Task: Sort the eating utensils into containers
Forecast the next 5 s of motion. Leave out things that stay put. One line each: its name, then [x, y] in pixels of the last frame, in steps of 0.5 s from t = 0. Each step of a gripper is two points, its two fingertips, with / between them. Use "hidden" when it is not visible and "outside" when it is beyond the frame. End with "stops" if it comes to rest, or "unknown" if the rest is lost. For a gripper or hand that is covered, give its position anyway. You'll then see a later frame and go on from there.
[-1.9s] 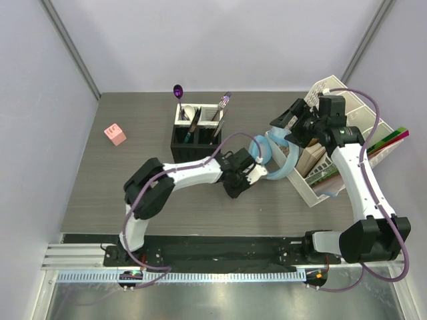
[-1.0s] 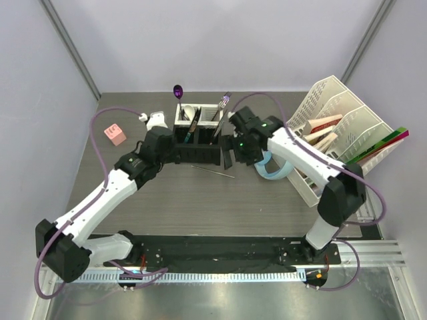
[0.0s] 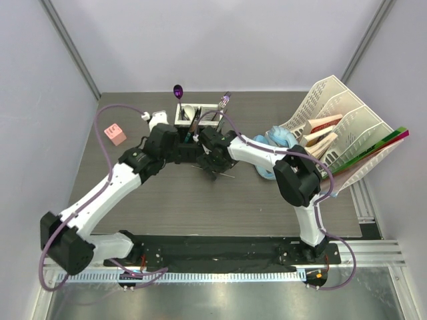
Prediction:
thin metal chopstick: [213, 171] [213, 171] [213, 171] [214, 174] [216, 177] hidden hidden [210, 182] [210, 181] [216, 183] [222, 185]
robot's left gripper: [172, 151]/[174, 150] [171, 152]/[173, 151] [152, 160]/[154, 159] [155, 161]/[157, 161] [159, 163]/[162, 162] [157, 164]/[162, 162] [145, 169]/[150, 167] [147, 171]/[151, 169] stops
robot's right gripper: [214, 179]/[229, 168] [213, 179]/[226, 169] [210, 179]/[224, 171] [210, 185]/[224, 177] [223, 192]/[239, 183] [206, 199]/[220, 185] [193, 200]/[202, 182] [196, 195]/[205, 178] [200, 193]/[208, 178] [207, 195]/[216, 181] [208, 192]/[213, 184]

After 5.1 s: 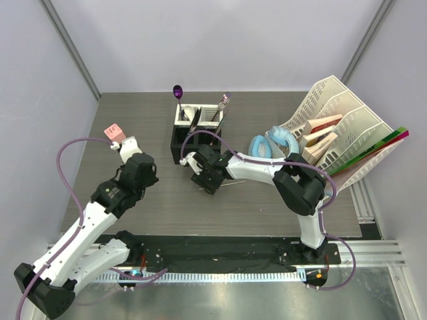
thin metal chopstick: [222, 185] [221, 193] [219, 194] [213, 188] [209, 163] [216, 119] hidden hidden hidden [204, 135] [204, 135]
robot's left gripper: [146, 172]/[152, 170] [147, 170]/[152, 169] [144, 169]/[150, 167] [143, 171]/[149, 168] [143, 170]/[150, 167] [145, 167]/[151, 164] [147, 162]/[153, 160] [149, 163]/[155, 161] [153, 164]/[157, 162] [154, 164]/[158, 162] [157, 139]/[165, 137]
robot's right gripper: [208, 192]/[213, 185] [210, 190]/[211, 189] [210, 191]/[210, 191] [203, 183]/[203, 183] [191, 149]/[192, 149] [208, 95]/[208, 95] [201, 100]/[201, 100] [209, 117]/[209, 117] [215, 118]/[220, 118] [214, 114]/[226, 113] [242, 95]/[260, 97]

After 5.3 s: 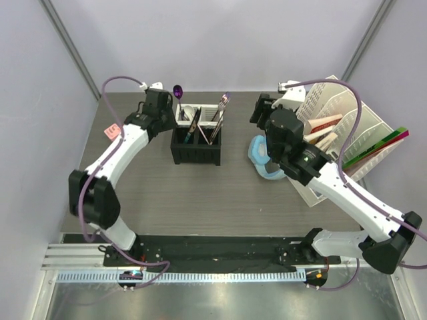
thin metal chopstick: [204, 135] [204, 135] [204, 135] [204, 135] [208, 141] [212, 148] [214, 151] stops
black and white utensil caddy: [197, 135] [197, 135] [197, 135] [197, 135] [201, 141] [205, 147] [207, 150] stops
robot's left gripper: [168, 124]/[174, 123] [176, 130]/[181, 129] [167, 128]/[175, 126] [171, 139]/[177, 138] [176, 148]/[178, 148] [182, 156]/[183, 156] [186, 159]/[191, 159] [170, 142]/[181, 140] [158, 151]/[169, 147] [151, 162]/[162, 156] [154, 159]/[165, 153]
robot's right gripper: [258, 102]/[276, 105] [273, 113]/[291, 116] [268, 115]/[286, 118] [267, 114]/[284, 117] [261, 113]/[278, 116] [254, 114]/[271, 116] [253, 116]/[271, 118] [247, 118]/[264, 120] [245, 120]/[262, 121] [268, 106]/[285, 110] [266, 118]/[282, 122]

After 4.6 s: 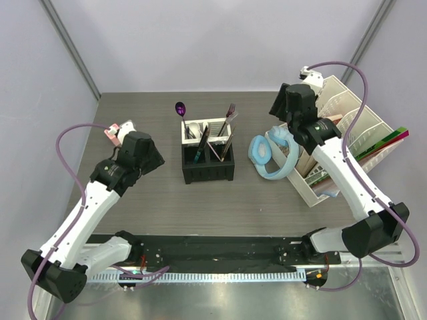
robot's left gripper: [149, 163]/[161, 156] [157, 158]/[167, 153] [161, 161]/[171, 156] [159, 160]/[168, 156] [156, 162]/[166, 158] [161, 171]/[170, 167] [163, 170]/[172, 167] [167, 170]/[176, 167] [166, 170]/[176, 167] [148, 148]/[159, 143] unknown
robot's right gripper: [276, 104]/[293, 109] [265, 137]/[278, 140] [248, 155]/[260, 156] [230, 168]/[241, 167] [227, 166]/[240, 165] [231, 157]/[245, 157] [233, 152]/[246, 153] [234, 151]/[248, 152] [236, 150]/[250, 151] [250, 129]/[265, 133] unknown

